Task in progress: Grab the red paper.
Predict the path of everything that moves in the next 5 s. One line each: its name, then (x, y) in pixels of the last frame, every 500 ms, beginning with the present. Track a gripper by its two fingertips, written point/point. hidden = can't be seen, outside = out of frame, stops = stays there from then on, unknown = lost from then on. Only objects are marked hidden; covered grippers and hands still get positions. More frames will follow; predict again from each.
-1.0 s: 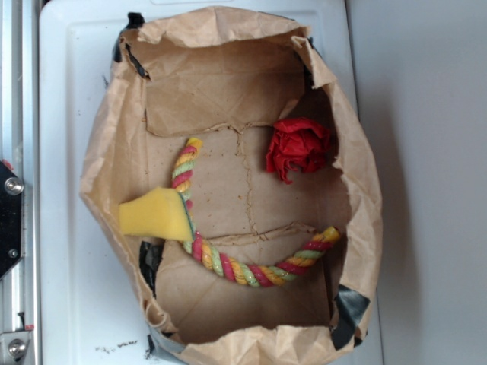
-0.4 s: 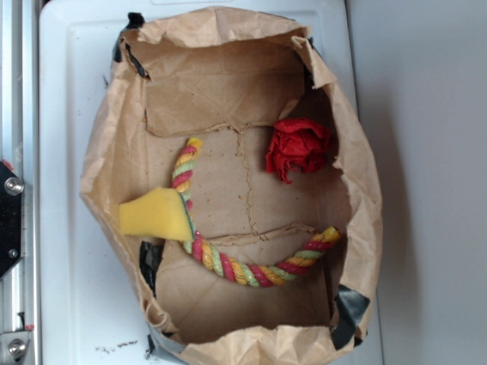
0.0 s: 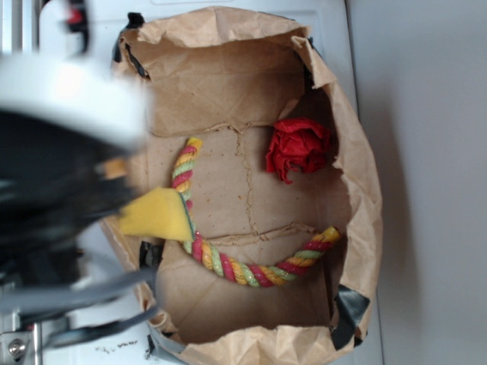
robot's right gripper: (140, 134)/(155, 233) (215, 128)/(237, 211) (242, 108)/(267, 184) (255, 97)/(283, 165) (270, 89)/(298, 153) (269, 89)/(297, 153) (283, 94)/(310, 158) (295, 116)/(319, 178) (291, 122)/(315, 185) (291, 113)/(316, 177) (313, 116)/(338, 183)

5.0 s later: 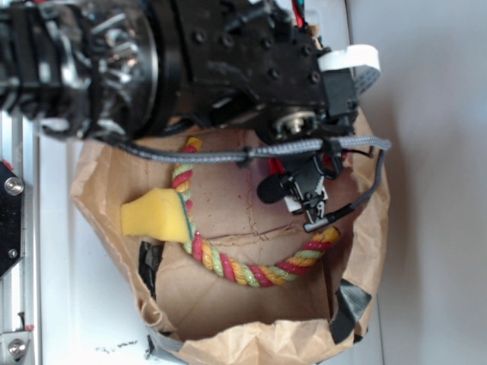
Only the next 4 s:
crumpled red paper: (298, 148) (302, 151) (306, 154) hidden hidden (272, 184) (255, 189) hidden hidden
robot's right gripper: (313, 116)/(338, 183) (326, 118)/(351, 182) (337, 136)/(359, 198) (340, 142)/(359, 197) (315, 142)/(330, 189) (303, 148)/(312, 181) (290, 156)/(296, 190) (287, 165)/(292, 203) (247, 171)/(251, 210)

